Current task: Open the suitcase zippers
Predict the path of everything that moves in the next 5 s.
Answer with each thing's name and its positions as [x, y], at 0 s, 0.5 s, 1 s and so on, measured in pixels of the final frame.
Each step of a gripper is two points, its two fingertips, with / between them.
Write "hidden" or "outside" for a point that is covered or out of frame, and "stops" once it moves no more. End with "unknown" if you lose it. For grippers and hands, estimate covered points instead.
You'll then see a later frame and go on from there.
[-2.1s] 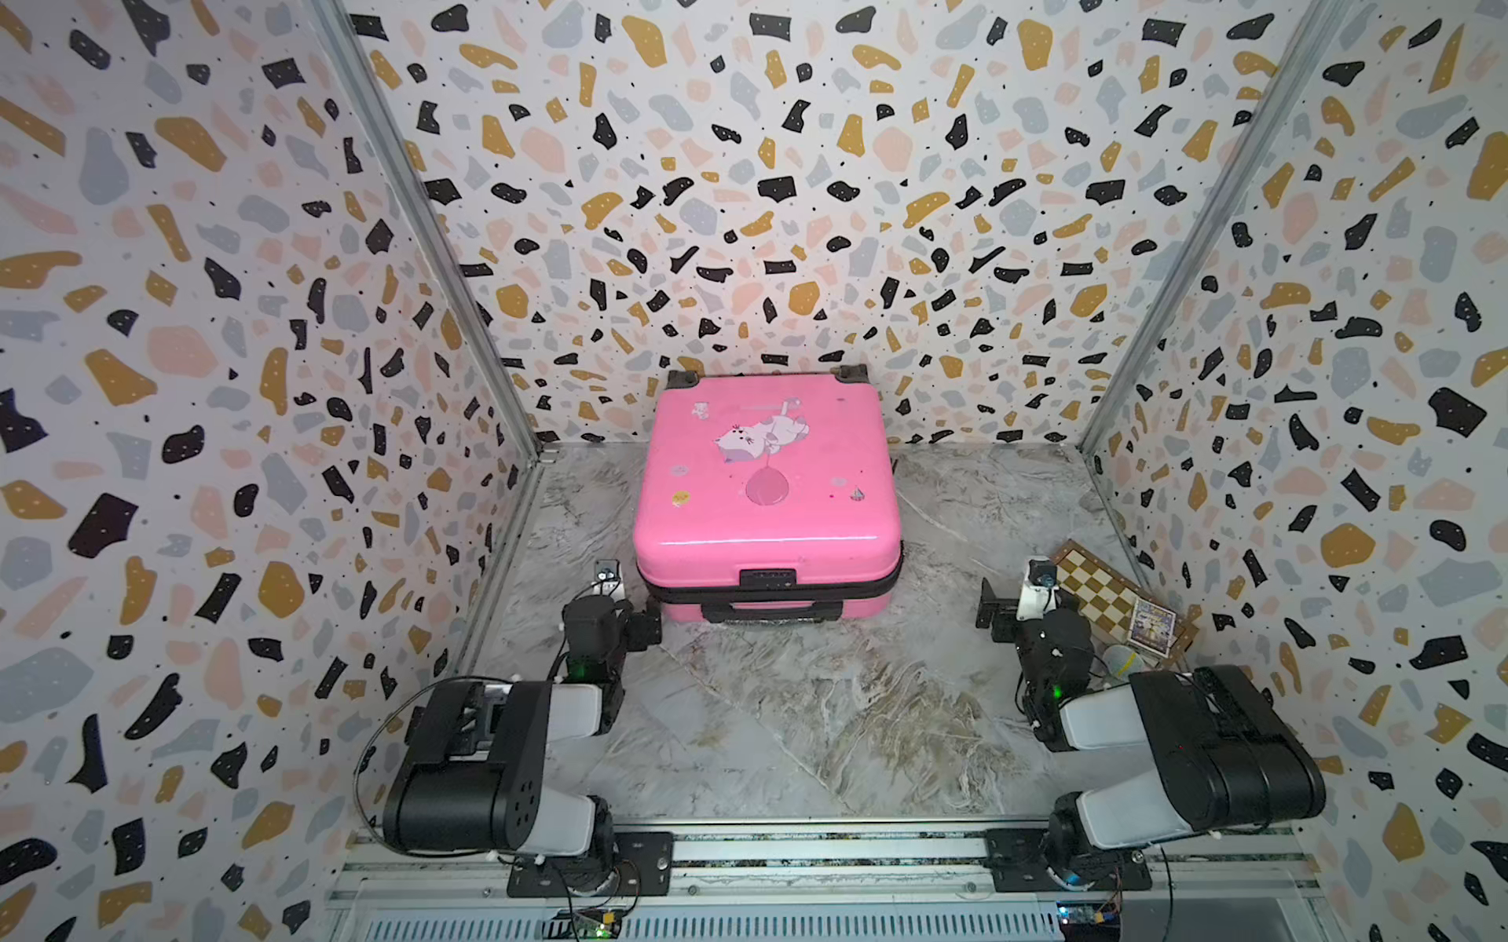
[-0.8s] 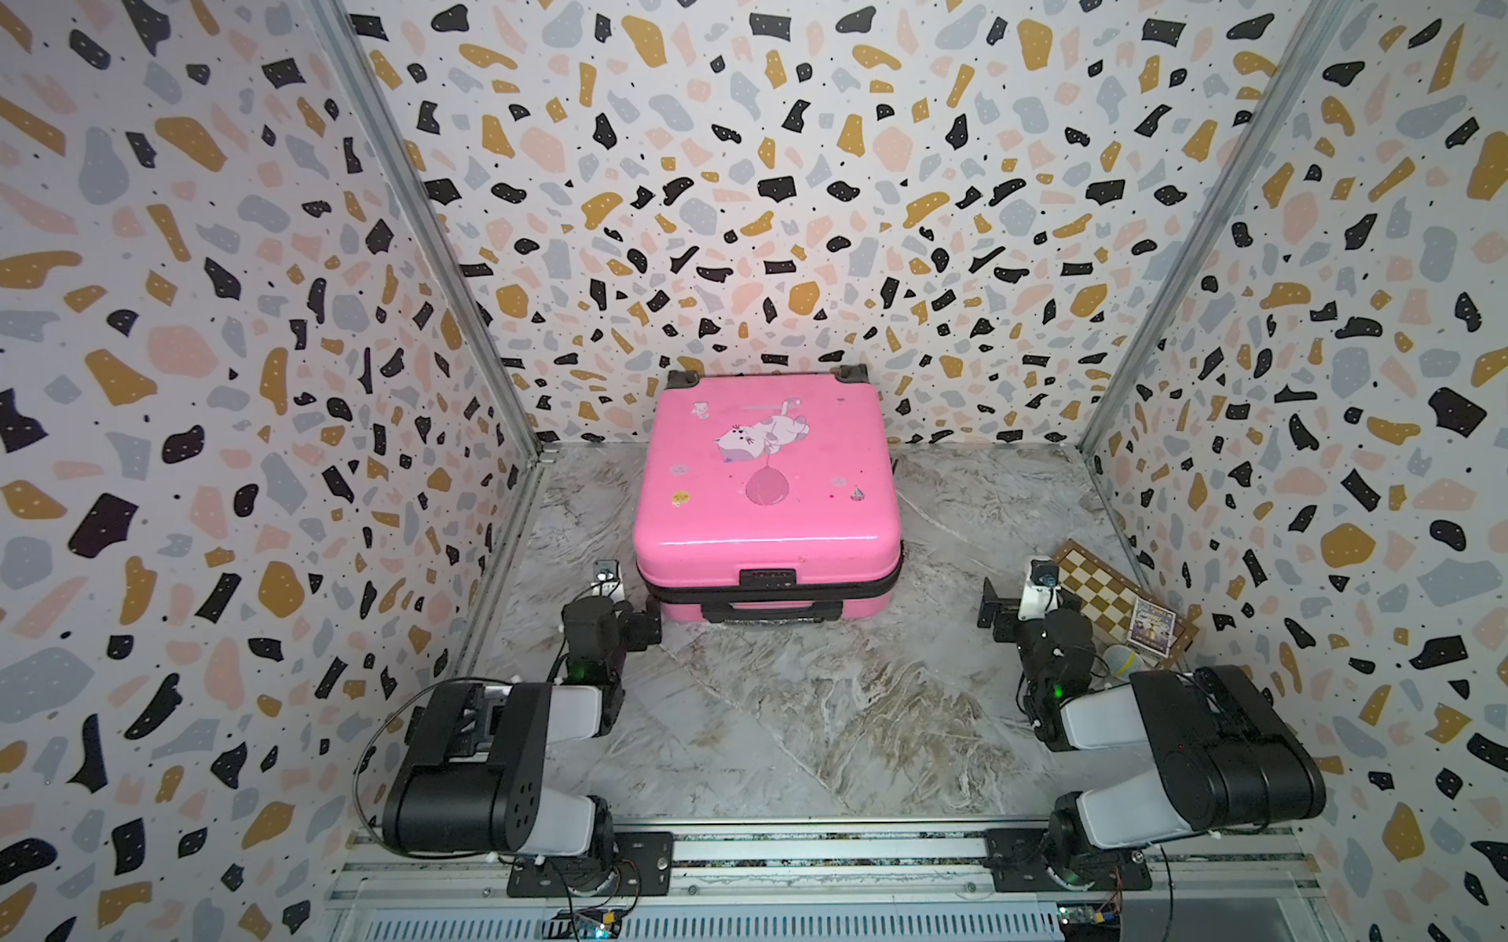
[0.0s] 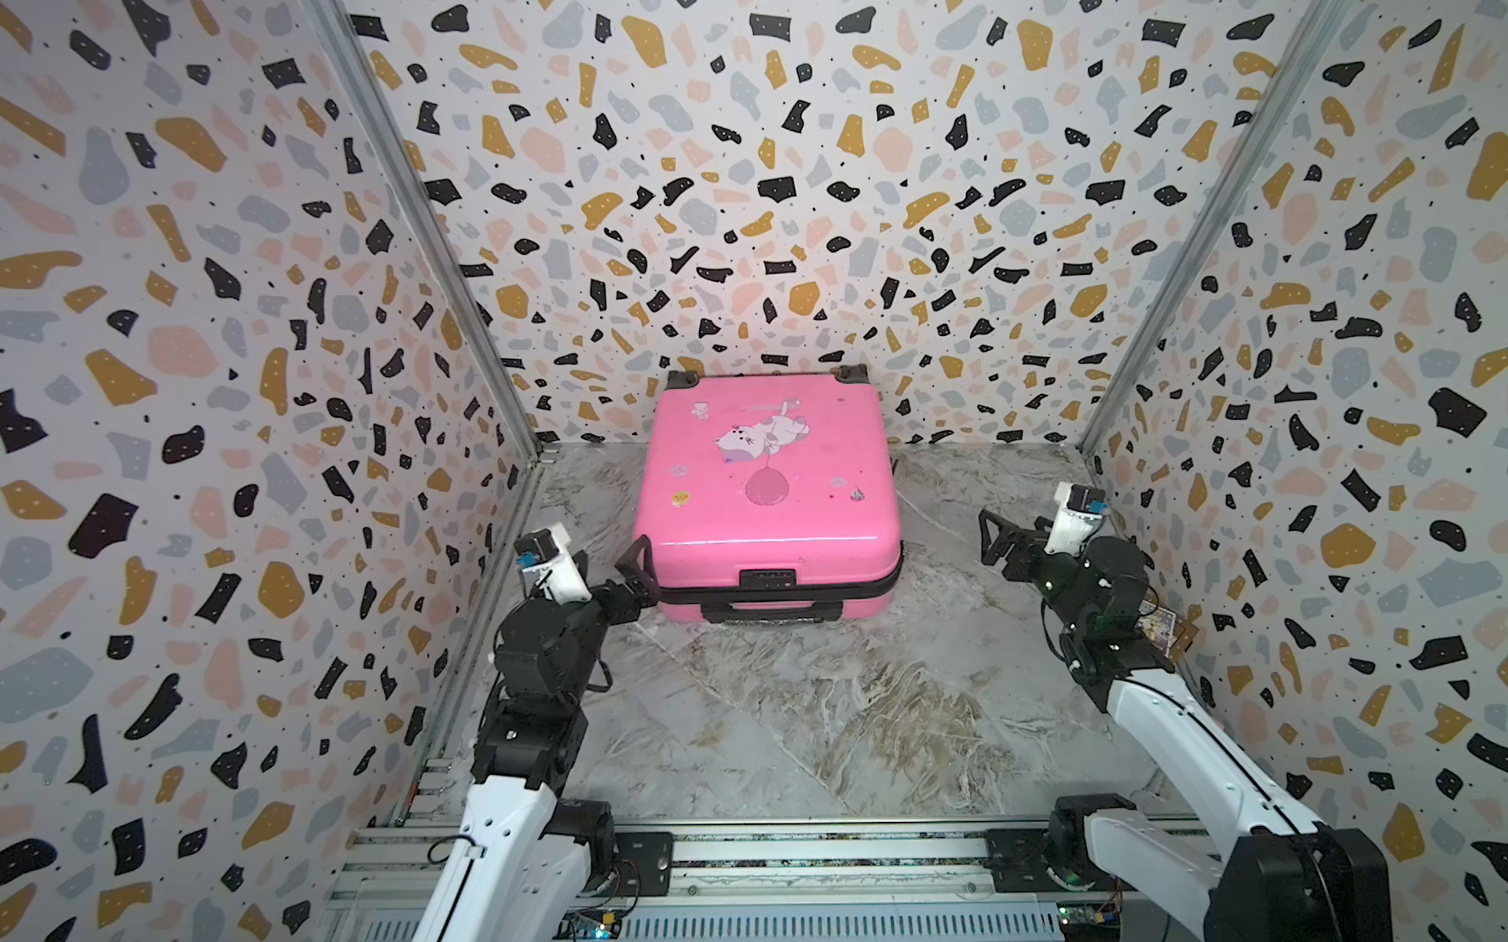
pink suitcase: [768, 497] [768, 497] [746, 503] [723, 509] [707, 512] stops
robot's left gripper: [583, 553]/[643, 538] [622, 584]/[671, 569] [633, 584]/[680, 571] [673, 582]/[720, 581] [653, 575]/[704, 576] stops
robot's right gripper: [987, 512]/[1039, 519] [890, 526]/[924, 509] [850, 531]/[884, 510] [844, 551]/[875, 533] [791, 635]/[809, 596] [807, 662]/[816, 639] [796, 650]/[805, 627] [792, 643]/[799, 623] stops

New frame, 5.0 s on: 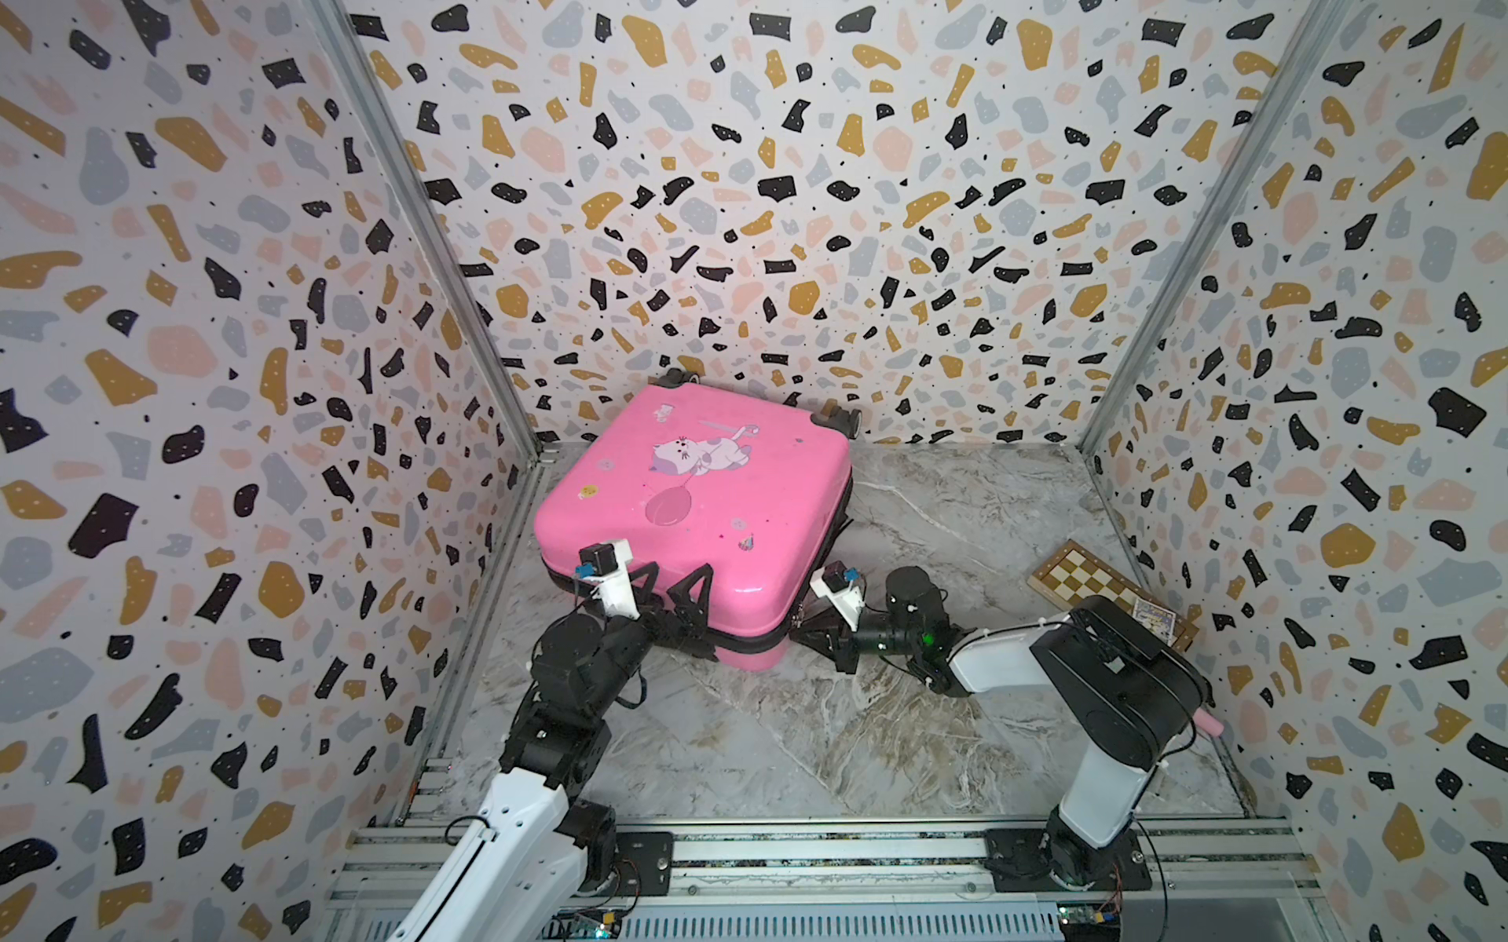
pink suitcase: [697, 513] [697, 513] [697, 513] [697, 513] [698, 515] [703, 521] [712, 528] [725, 536] [743, 530] [756, 525] [756, 525]
robot's left gripper: [658, 567]/[709, 568] [658, 567]/[710, 568] [660, 563]/[711, 565] [662, 559]/[713, 561] [665, 556]/[715, 560] [641, 555]/[698, 547] [621, 588]/[680, 568] [691, 619]/[736, 603] [757, 616]/[797, 604] [772, 609]/[812, 598] [654, 551]/[713, 537]
robot's right gripper: [789, 635]/[791, 631] [794, 632]/[795, 630] [787, 639]/[788, 637] [781, 654]/[782, 651] [772, 662]/[774, 660] [779, 673]/[781, 671] [808, 681]/[810, 679] [846, 674]/[848, 673] [877, 657]/[879, 655] [859, 665]/[860, 663] [856, 665]/[858, 664]

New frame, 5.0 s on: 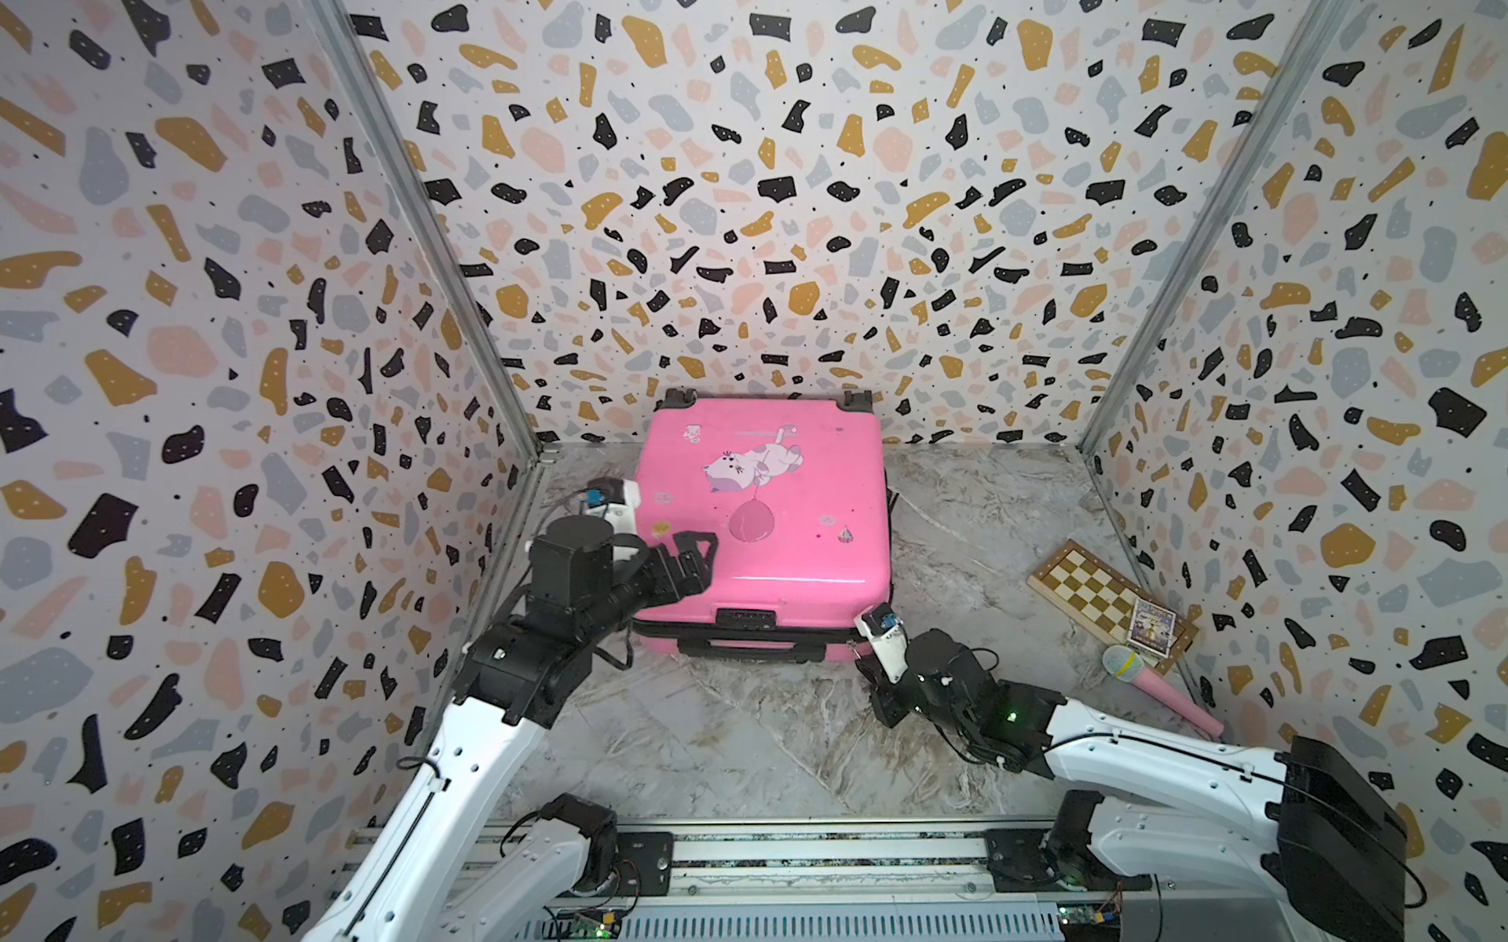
pink suitcase: [756, 525] [756, 525] [781, 530] [834, 539] [865, 537] [881, 532] [893, 532] [894, 532] [894, 533] [896, 540] [898, 546]
robot's left gripper: [654, 551]/[713, 537] [614, 542]/[662, 512] [650, 554]/[696, 531] [709, 585]/[755, 568] [758, 600]/[804, 589] [783, 599]/[829, 589] [802, 611]/[849, 603] [806, 616]/[852, 608] [762, 574]/[813, 568] [683, 500]/[719, 468] [726, 482]/[740, 442]
robot's right gripper: [856, 665]/[858, 664] [855, 666]/[857, 665] [861, 671]/[863, 669] [863, 678]/[864, 677] [851, 692]/[852, 690] [857, 689]/[859, 687] [869, 690]/[871, 688] [856, 691]/[857, 690] [853, 690]/[855, 689] [868, 708]/[870, 706] [880, 716]/[881, 715]

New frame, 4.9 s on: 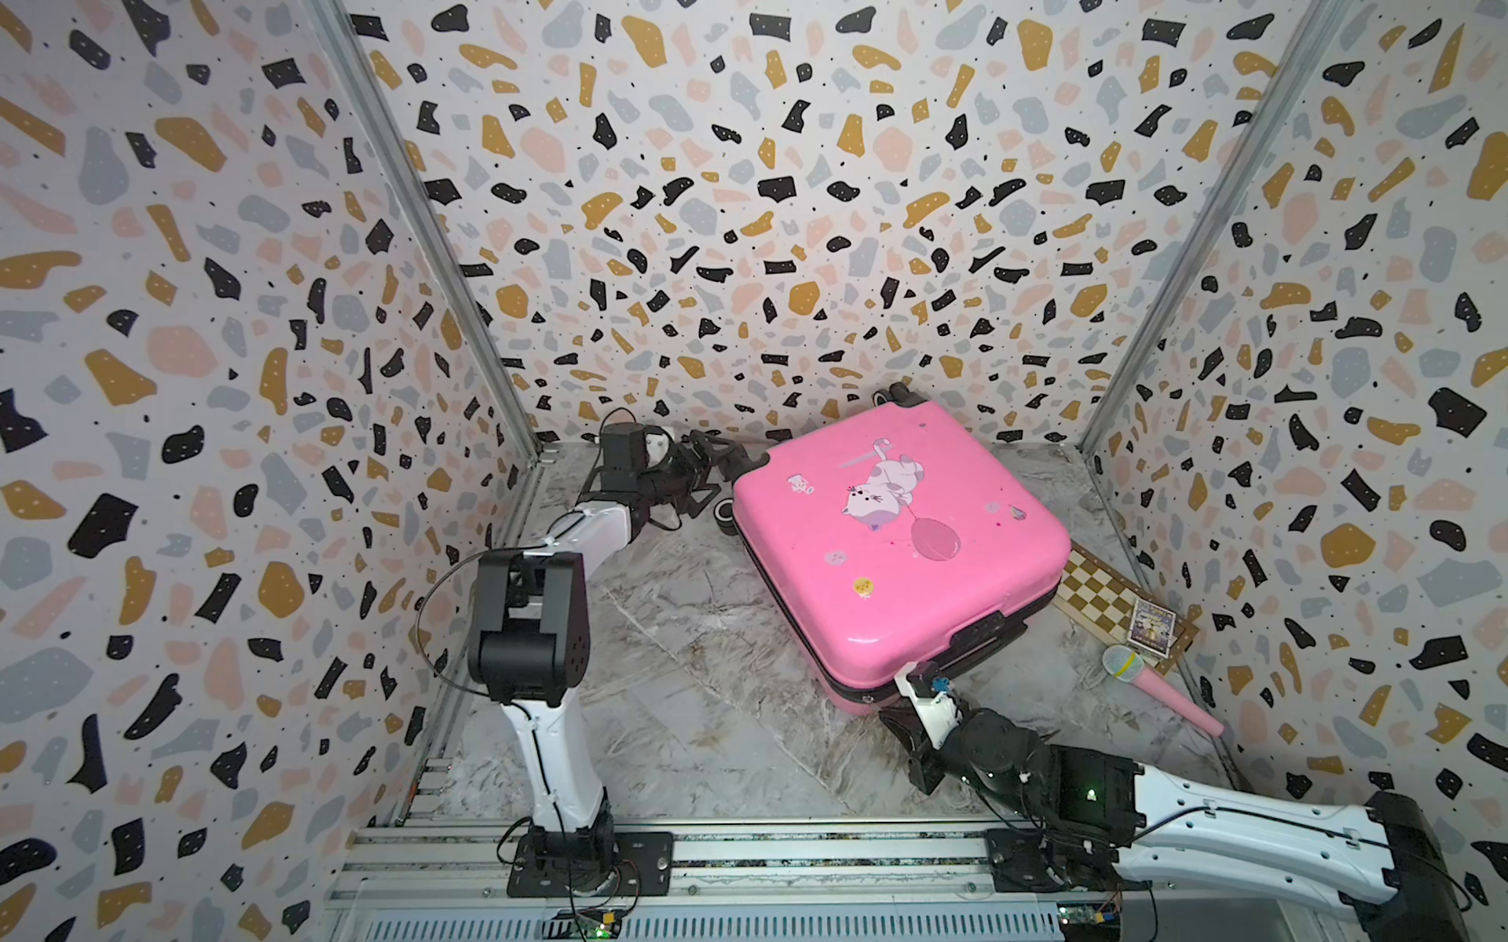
pink suitcase: [898, 546] [879, 549] [847, 554] [820, 560] [814, 566] [810, 570] [806, 567] [796, 555] [799, 550] [826, 547] [847, 546]
robot's left gripper: [721, 485]/[737, 445] [742, 471]/[749, 444] [697, 496]/[700, 469] [640, 538]/[642, 509] [634, 541]/[637, 512] [628, 545]/[631, 516] [617, 552]/[622, 523] [612, 569]/[618, 539] [616, 588]/[622, 557] [647, 599]/[655, 569] [681, 609]/[690, 581]
robot's right gripper: [880, 716]/[881, 715] [880, 717]/[881, 715] [883, 723]/[885, 721] [882, 729]/[883, 727] [863, 747]/[864, 745] [840, 750]/[841, 748] [843, 726]/[843, 724] [873, 683]/[874, 681] [882, 678]/[884, 676] [856, 666]/[858, 664] [846, 658]/[847, 656]

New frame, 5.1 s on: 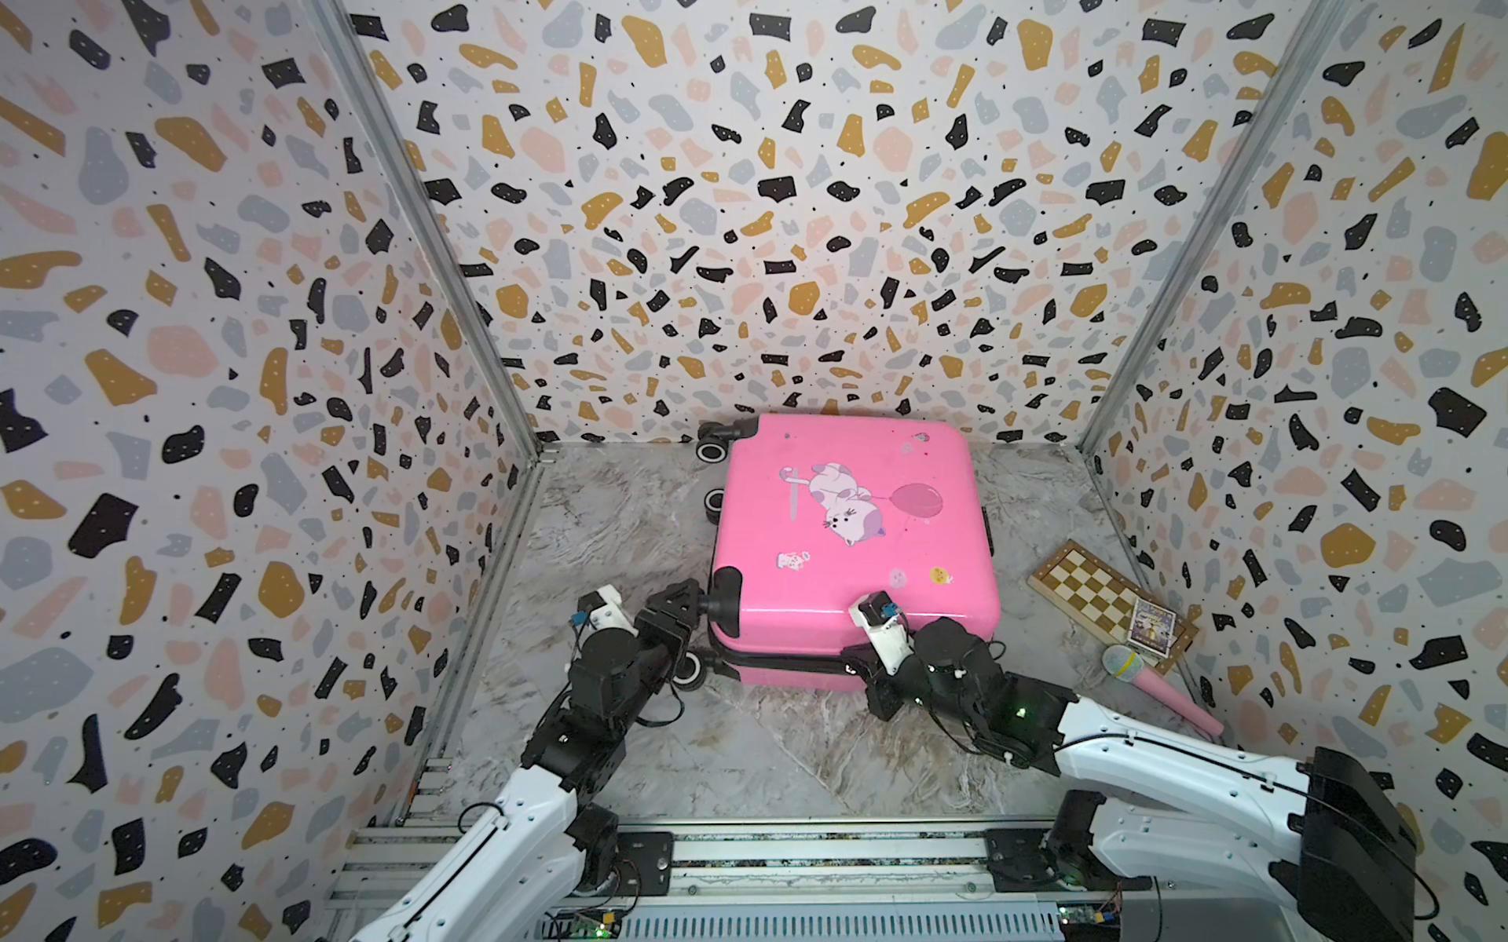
pink suitcase: [851, 546] [872, 536] [899, 522] [919, 518] [919, 518] [919, 518] [919, 518] [913, 517] [882, 512] [849, 506] [825, 502]
robot's left gripper: [689, 615]/[698, 587] [746, 633]/[759, 610] [815, 605]/[833, 583] [870, 631]/[902, 616] [761, 632]/[806, 615] [714, 534]/[740, 497] [735, 491]/[753, 450] [746, 469]/[751, 447] [699, 495]/[702, 472] [682, 546]/[689, 525] [687, 562]/[698, 542]
robot's right gripper: [843, 652]/[845, 651] [855, 642]/[857, 640] [872, 625]/[873, 624] [871, 635]/[873, 634] [881, 639]/[883, 637] [881, 640]/[883, 639] [880, 641]/[881, 640] [880, 641]/[881, 639] [882, 622]/[883, 621] [904, 580]/[906, 579] [903, 602]/[905, 601]

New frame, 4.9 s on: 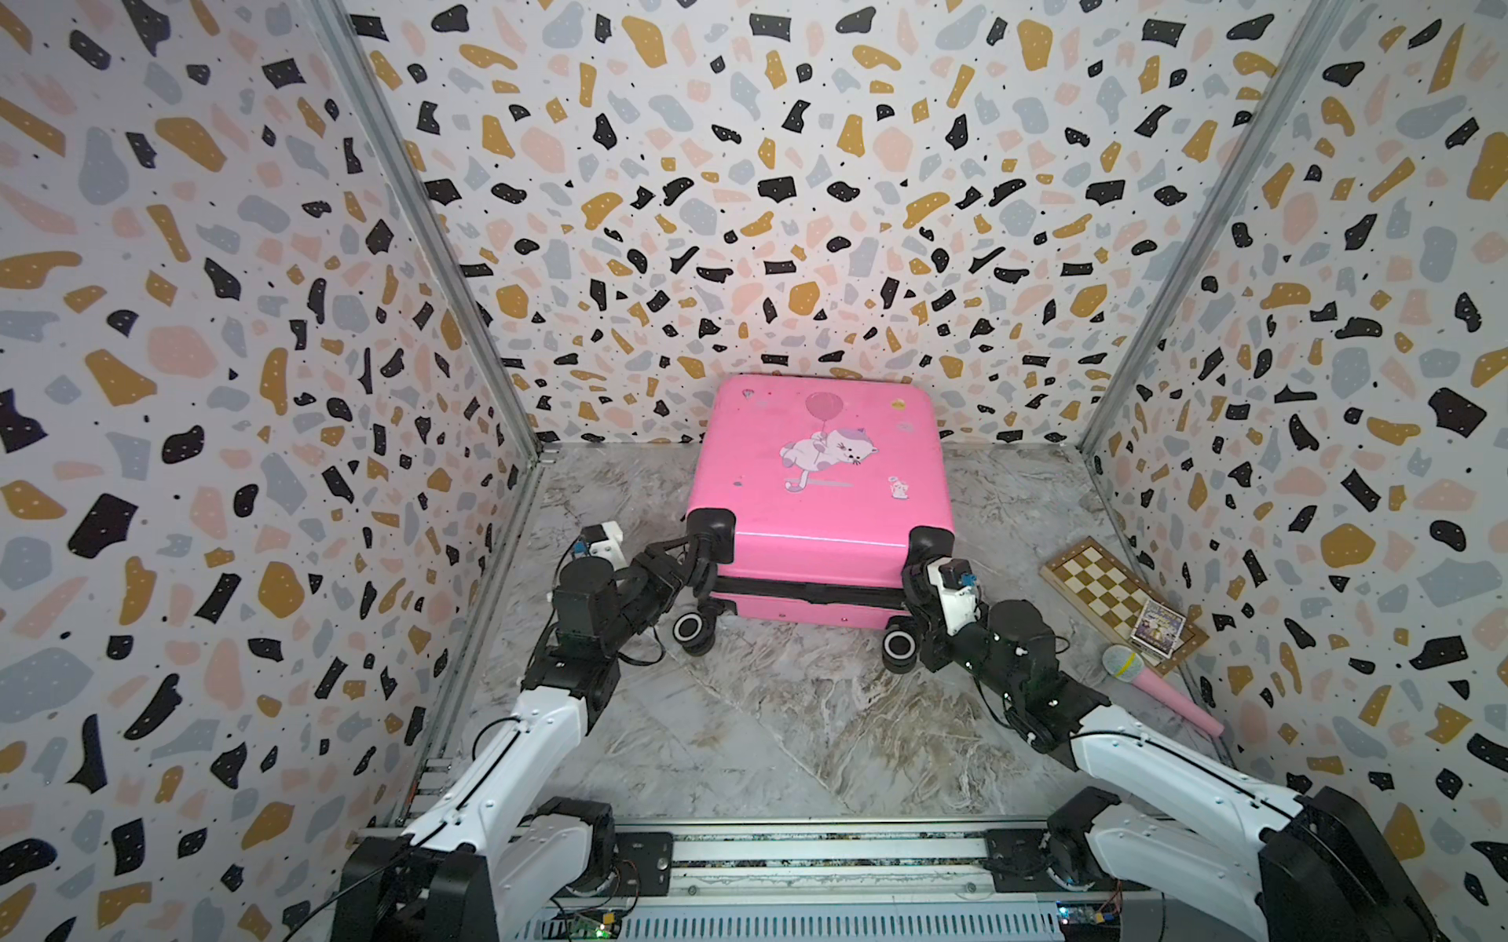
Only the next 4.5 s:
pink suitcase: [822, 502] [834, 502] [858, 511] [866, 521] [872, 524] stops
robot's left gripper: [687, 562]/[697, 542] [702, 565]/[715, 546] [753, 595]/[768, 579] [798, 644]/[831, 629] [733, 605]/[771, 596] [772, 613]/[789, 605] [796, 627]/[811, 621] [819, 642]/[833, 638] [765, 600]/[781, 594] [776, 607]/[788, 603]
robot's right gripper: [905, 602]/[906, 601] [872, 605]/[874, 604] [830, 617]/[831, 615] [854, 628]/[856, 627] [888, 628]/[890, 626] [878, 638]/[880, 637] [855, 658]/[856, 657] stops

